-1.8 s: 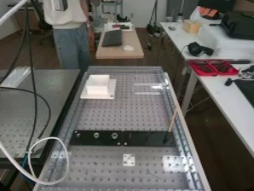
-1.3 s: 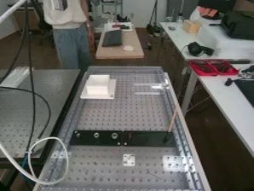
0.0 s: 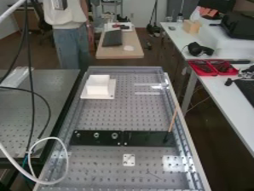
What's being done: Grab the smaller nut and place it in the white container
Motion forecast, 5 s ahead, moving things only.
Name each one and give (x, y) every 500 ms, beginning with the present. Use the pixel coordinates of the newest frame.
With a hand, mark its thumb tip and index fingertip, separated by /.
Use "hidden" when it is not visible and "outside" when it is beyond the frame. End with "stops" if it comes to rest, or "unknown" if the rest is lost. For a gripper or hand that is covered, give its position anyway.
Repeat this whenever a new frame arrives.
white and grey robot hand: outside outside (137, 3)/(151, 6) (131, 14)/(140, 19) (120, 41)/(121, 51) (107, 76)/(98, 92) (95, 102)/(85, 117) (83, 119)/(77, 135) (79, 127)/(77, 147) (81, 128)/(84, 148) (84, 128)/(91, 147)
human hand in black glove on the left: outside outside outside outside outside (60, 4)/(65, 6) (58, 13)/(64, 16) (57, 19)/(63, 23) (58, 22)/(64, 27) (59, 23)/(66, 27) (60, 23)/(67, 27)

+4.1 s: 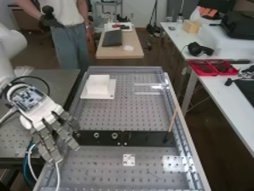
white and grey robot hand: (78, 129)/(77, 149) (82, 128)/(86, 147) (83, 128)/(91, 147) (83, 127)/(90, 148) (82, 127)/(90, 149) (82, 126)/(89, 147) (82, 126)/(90, 147) (83, 127)/(90, 149) (81, 130)/(88, 151) (81, 131)/(88, 152) (82, 131)/(90, 153)
human hand in black glove on the left: (58, 23)/(65, 27) (59, 23)/(66, 27) (60, 23)/(67, 27) (60, 23)/(67, 28) (60, 24)/(66, 28) (60, 24)/(66, 28) (60, 25)/(67, 29) (60, 26)/(66, 31) stops

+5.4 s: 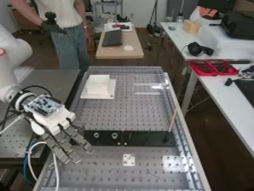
white and grey robot hand: (83, 131)/(92, 152) (83, 131)/(93, 152) (84, 131)/(94, 152) (83, 132)/(94, 153) (83, 132)/(93, 153) (83, 132)/(93, 152) (83, 130)/(95, 151) (86, 120)/(97, 139) (94, 96)/(110, 106) (102, 76)/(117, 78) (104, 71)/(119, 70)
human hand in black glove on the left: (60, 29)/(67, 33) (61, 29)/(67, 34) (61, 30)/(67, 35) (60, 30)/(67, 35) (60, 30)/(67, 35) (60, 31)/(67, 35) (61, 28)/(68, 32) (64, 21)/(71, 24) (67, 15)/(74, 17) (68, 14)/(75, 16) (70, 14)/(77, 16)

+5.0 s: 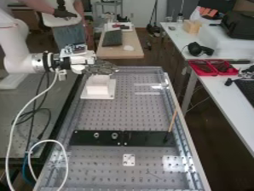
white and grey robot hand: (104, 71)/(118, 70) (107, 70)/(121, 71) (109, 65)/(122, 69) (113, 49)/(125, 54) (117, 36)/(128, 42) (119, 33)/(130, 39) (122, 39)/(134, 47) (128, 48)/(139, 58) (130, 49)/(142, 59) (132, 45)/(143, 54) (128, 41)/(140, 49)
bare human hand on the right: (88, 40)/(88, 45) (90, 40)/(90, 45) (91, 40)/(91, 45) outside outside outside (116, 38)/(124, 38) (122, 45)/(133, 45) (122, 43)/(133, 42) outside outside

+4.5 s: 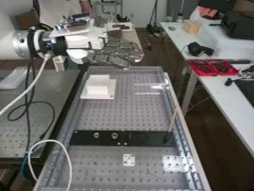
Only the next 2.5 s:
white and grey robot hand: (132, 44)/(143, 54) (128, 40)/(140, 49) (124, 37)/(137, 46) (122, 37)/(135, 45) (121, 37)/(133, 45) (120, 37)/(131, 45)

